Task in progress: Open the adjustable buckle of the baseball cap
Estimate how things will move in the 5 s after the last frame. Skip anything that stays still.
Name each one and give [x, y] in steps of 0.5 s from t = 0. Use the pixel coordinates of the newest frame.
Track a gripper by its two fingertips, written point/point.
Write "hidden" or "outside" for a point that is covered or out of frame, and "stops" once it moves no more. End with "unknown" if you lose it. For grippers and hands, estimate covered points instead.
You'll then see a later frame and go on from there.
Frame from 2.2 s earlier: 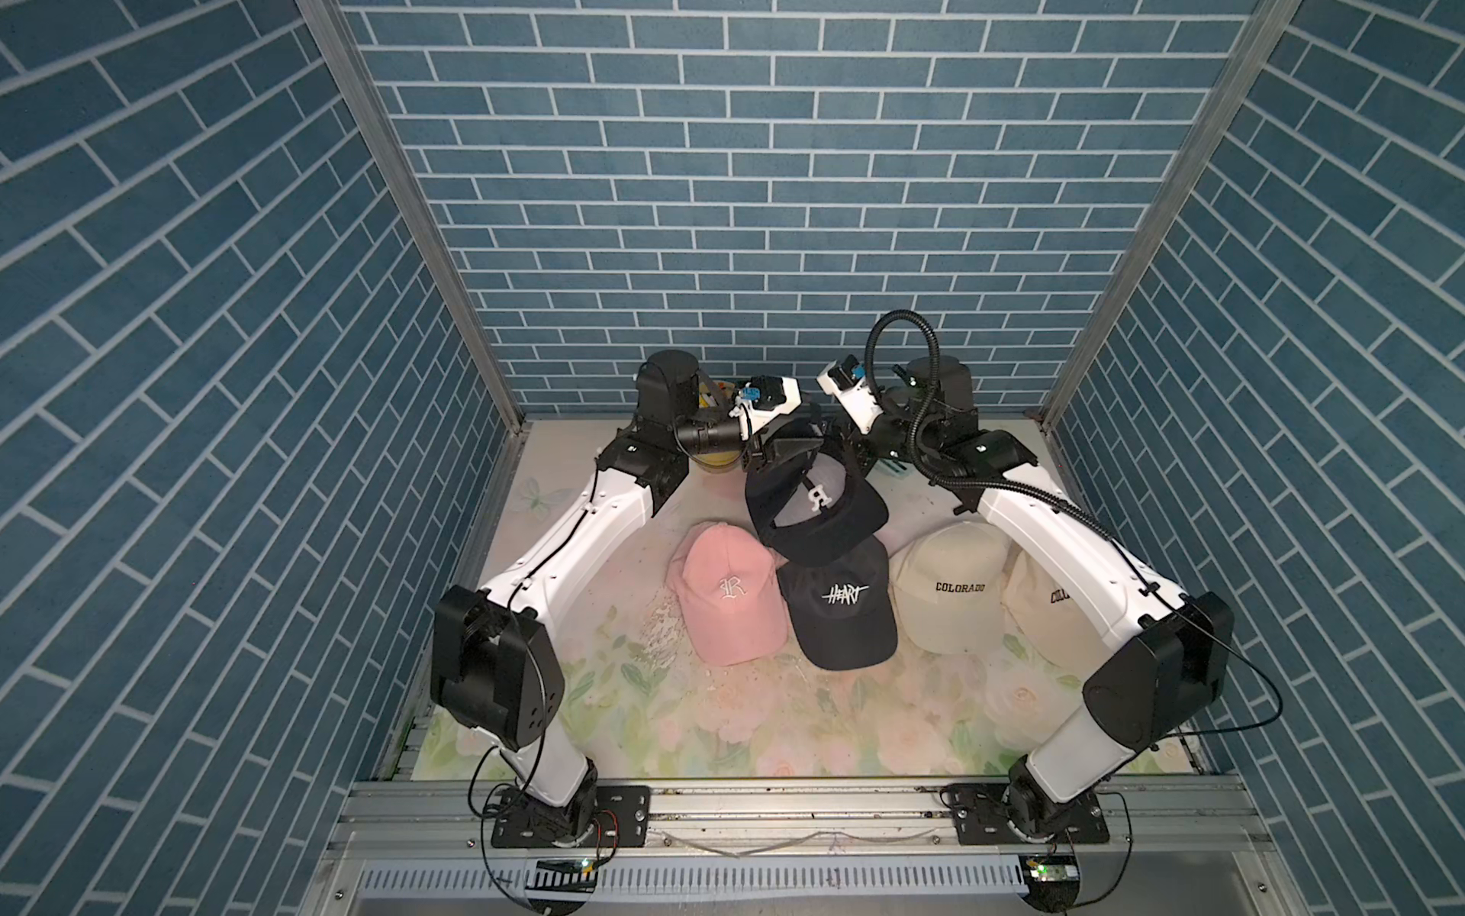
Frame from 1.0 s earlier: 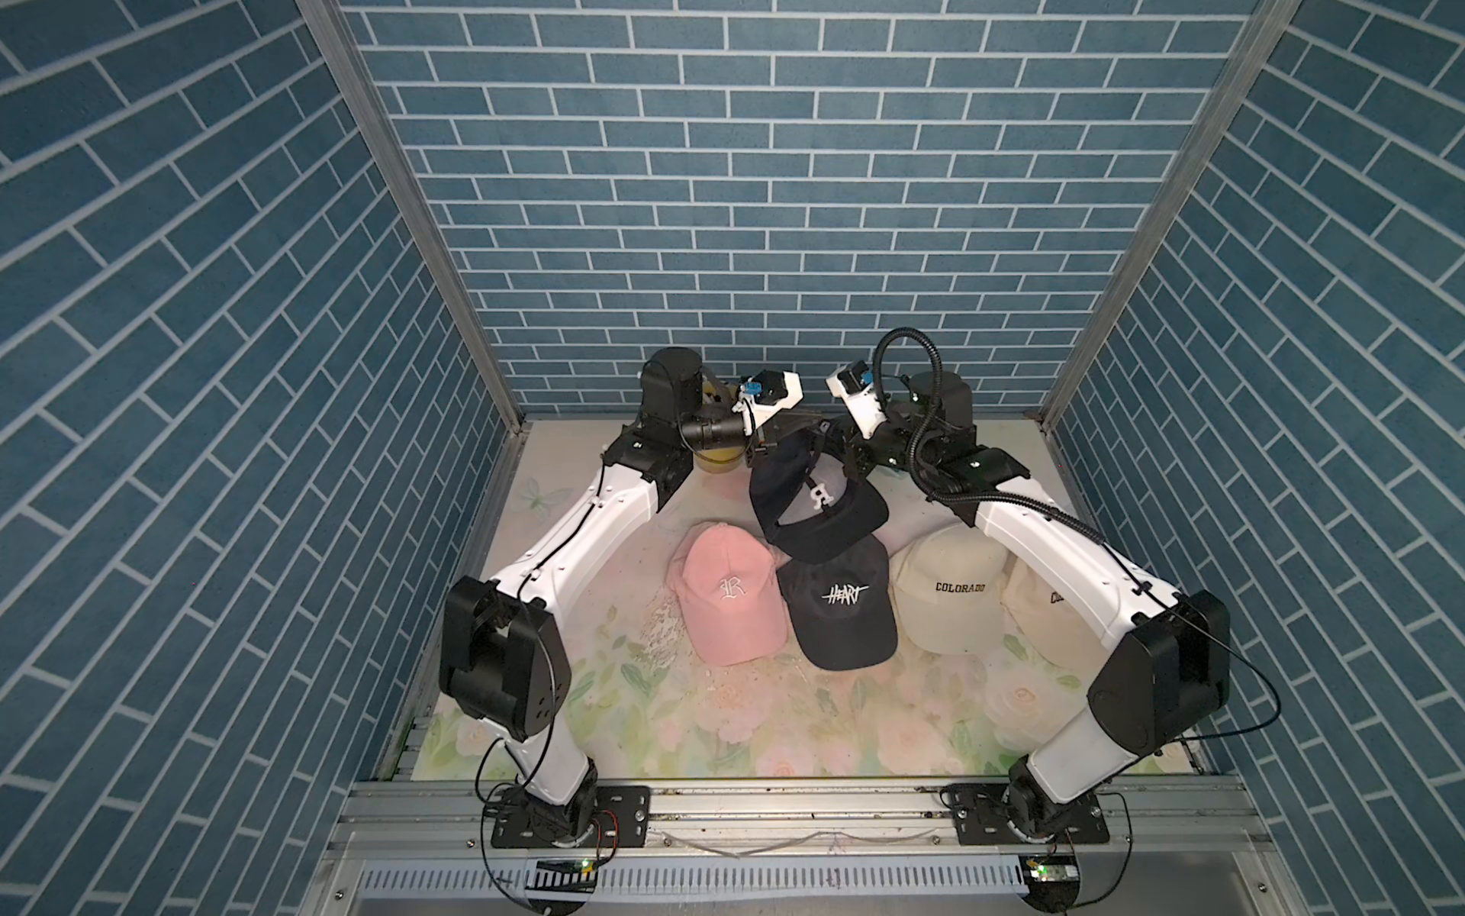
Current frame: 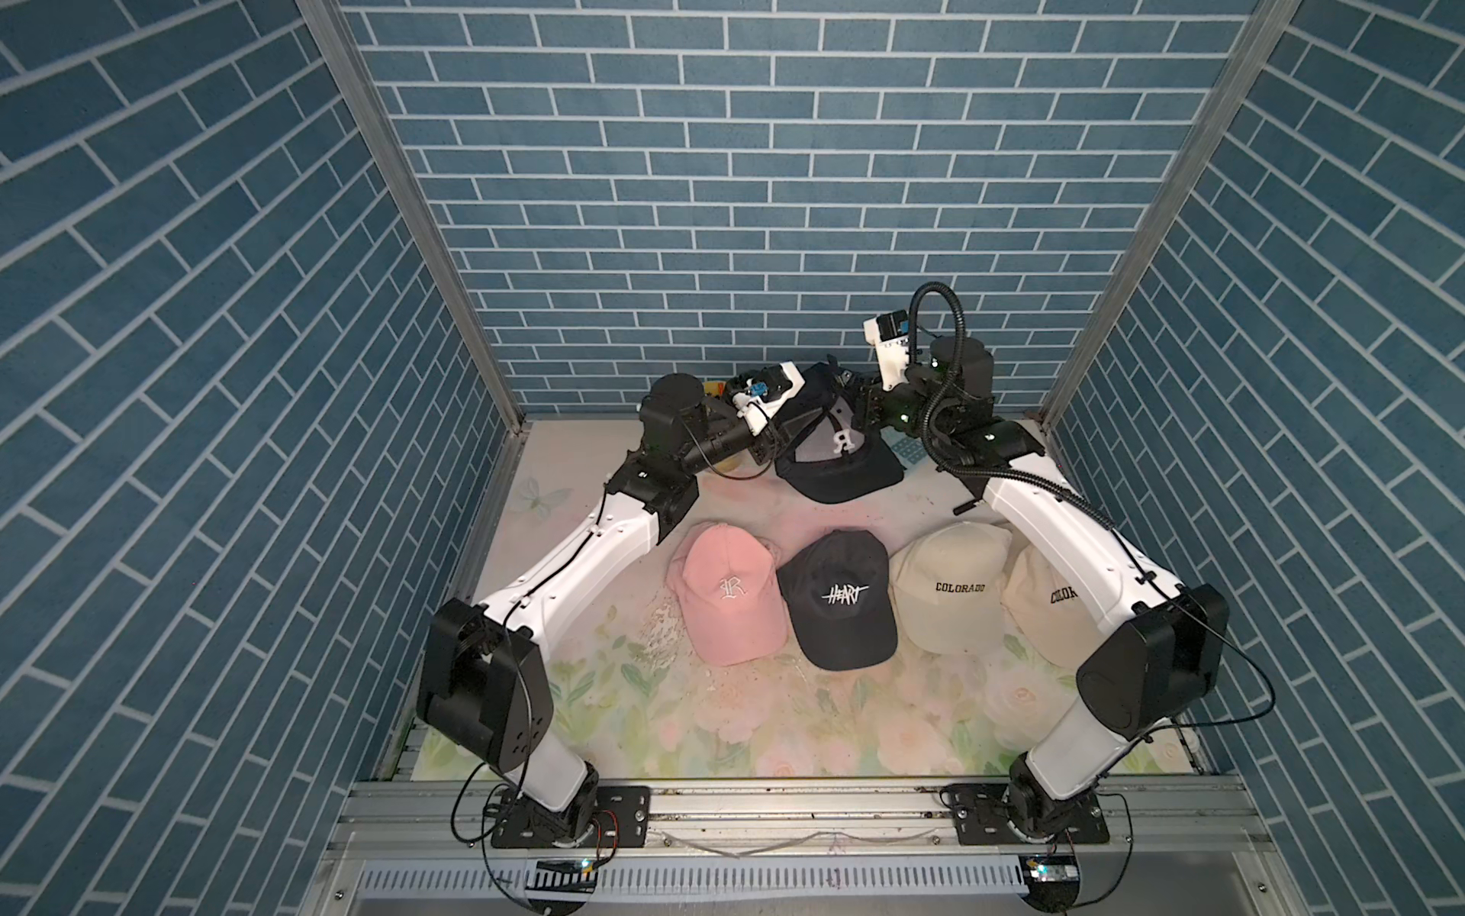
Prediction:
navy baseball cap with letter R: [838, 442] [828, 450] [817, 458] [812, 461] [814, 461] [819, 462] [823, 465] [835, 461] [845, 453] [840, 449] [835, 445]
robot's left gripper: [798, 376]/[819, 411] [815, 387]/[842, 420] [819, 396]/[821, 397] [819, 392]/[821, 393] [821, 386]/[822, 388] [827, 393]/[828, 395] [831, 395]/[832, 397] [829, 418]/[830, 420] [777, 402]/[802, 425] [766, 413]/[797, 432] [800, 474]/[832, 492]
robot's right gripper: [833, 382]/[834, 382] [832, 387]/[833, 387] [829, 389]/[830, 389] [825, 403]/[838, 396] [833, 401]/[844, 394] [838, 394]/[845, 389] [840, 389]/[843, 388] [852, 375]/[854, 374] stops

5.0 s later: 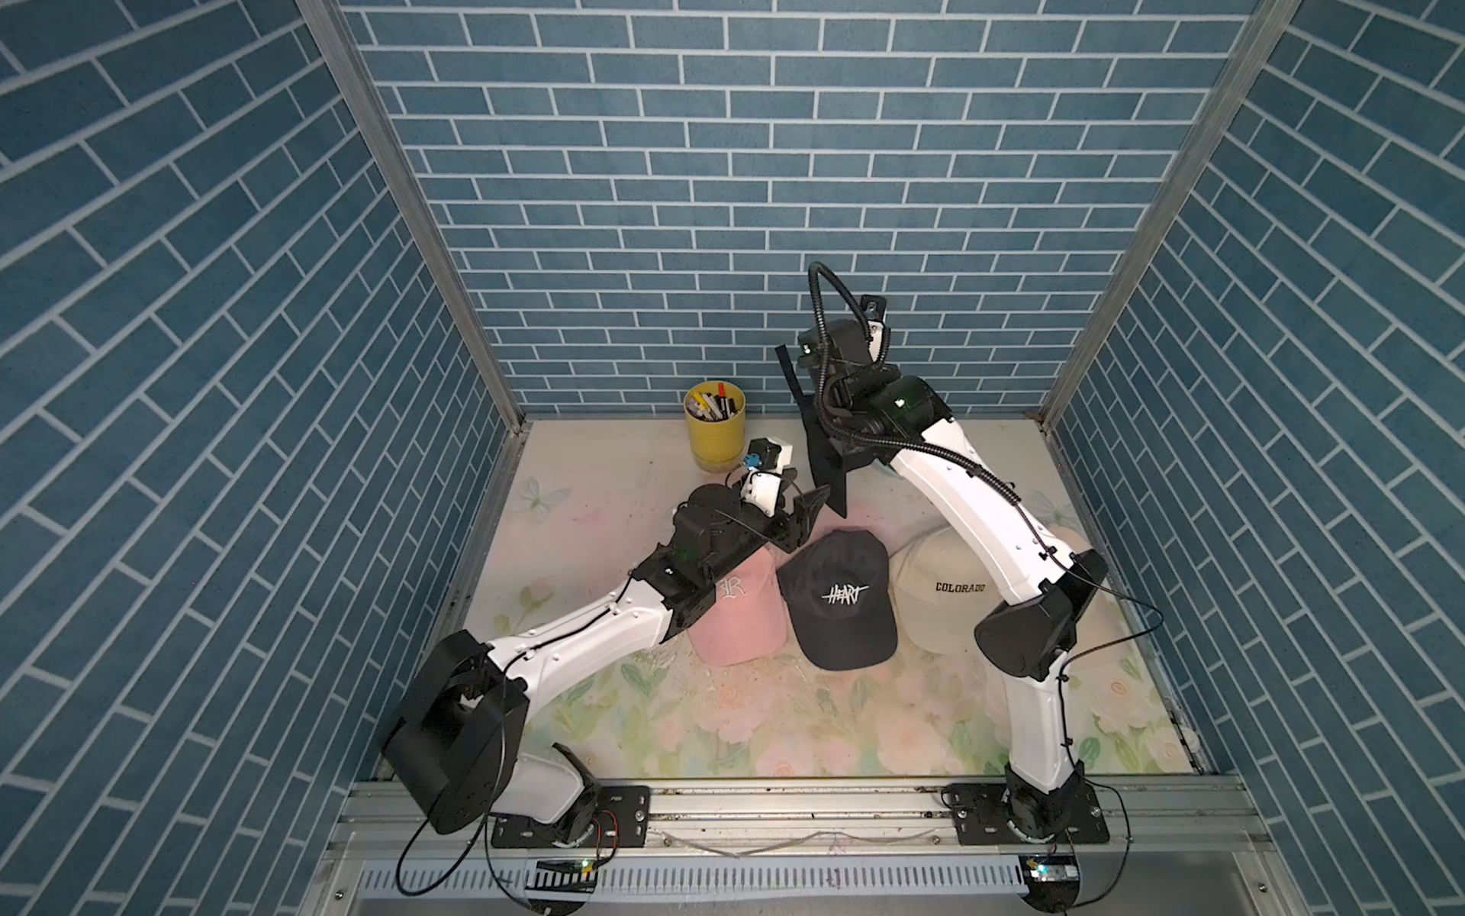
navy baseball cap with letter R: [835, 444] [827, 453] [828, 456] [803, 464] [727, 482] [657, 501] [627, 518] [604, 520] [602, 528] [591, 554] [590, 554]
robot's left gripper: [798, 472]/[829, 490] [823, 479]/[856, 497] [843, 471]/[848, 473] [787, 466]/[789, 467] [660, 461]/[662, 461] [627, 520]/[628, 519] [588, 555]/[589, 553] [566, 543]/[567, 541] [564, 550]/[565, 548] [517, 613]/[554, 573] [524, 527]/[585, 516]
robot's right gripper: [859, 368]/[862, 368] [859, 368]/[861, 368] [862, 372]/[864, 373] [824, 378]/[867, 379] [781, 360]/[844, 347] [796, 398]/[857, 382] [807, 412]/[867, 396] [830, 409]/[890, 396] [835, 407]/[894, 396] [845, 414]/[902, 404] [946, 477]/[1007, 477]

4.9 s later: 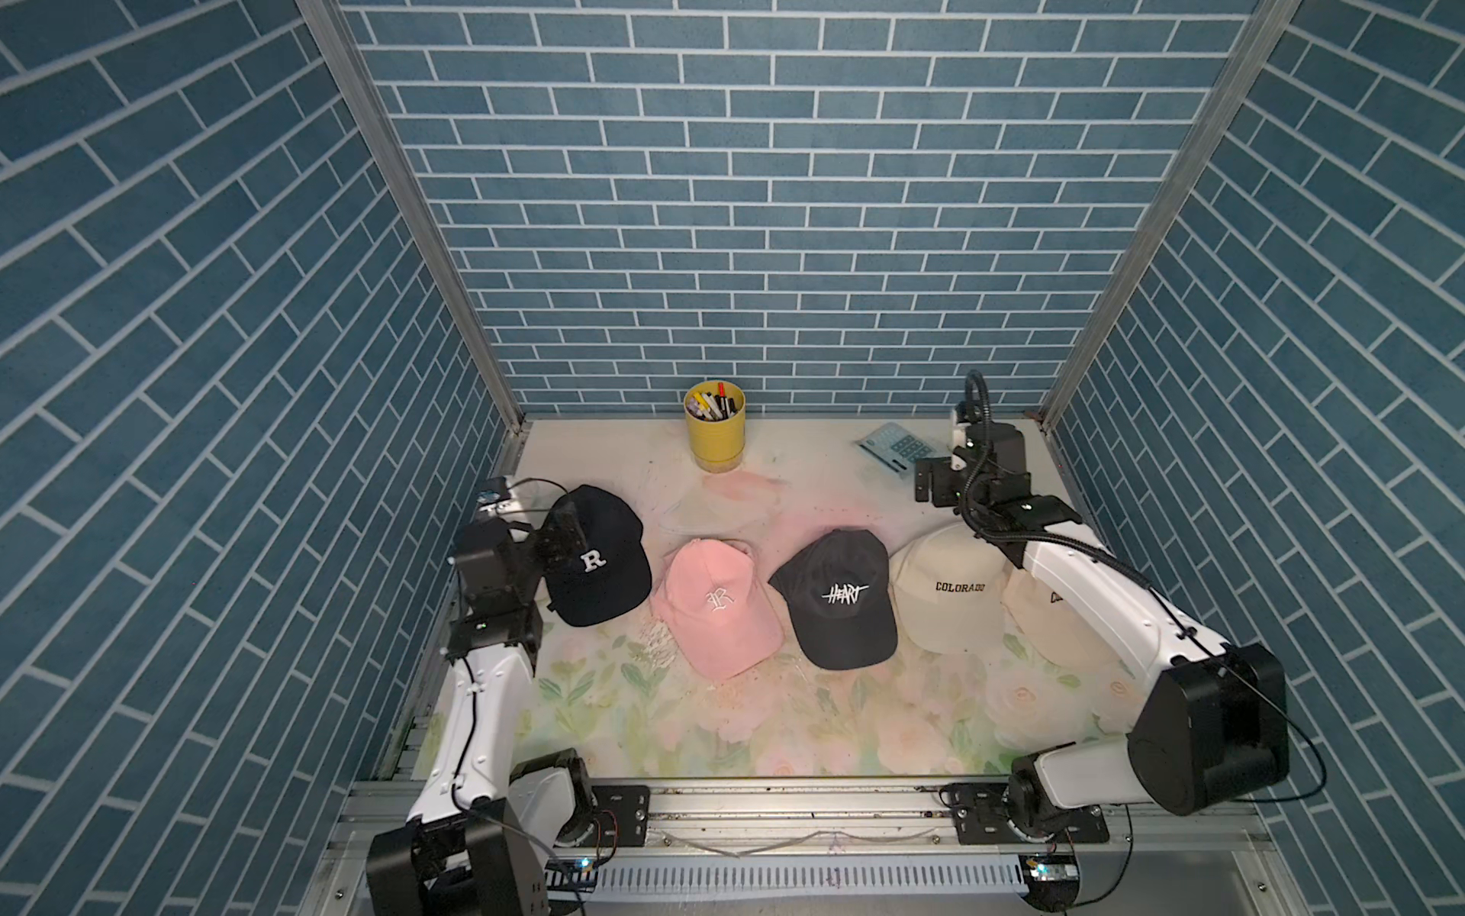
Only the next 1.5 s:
robot's left gripper: [511, 525]/[571, 509] [534, 545]/[593, 535] [561, 540]/[620, 537] [564, 540]/[623, 534]
robot's right gripper: [921, 467]/[981, 463] [982, 550]/[1041, 557] [964, 547]/[1018, 550] [976, 539]/[1032, 546]

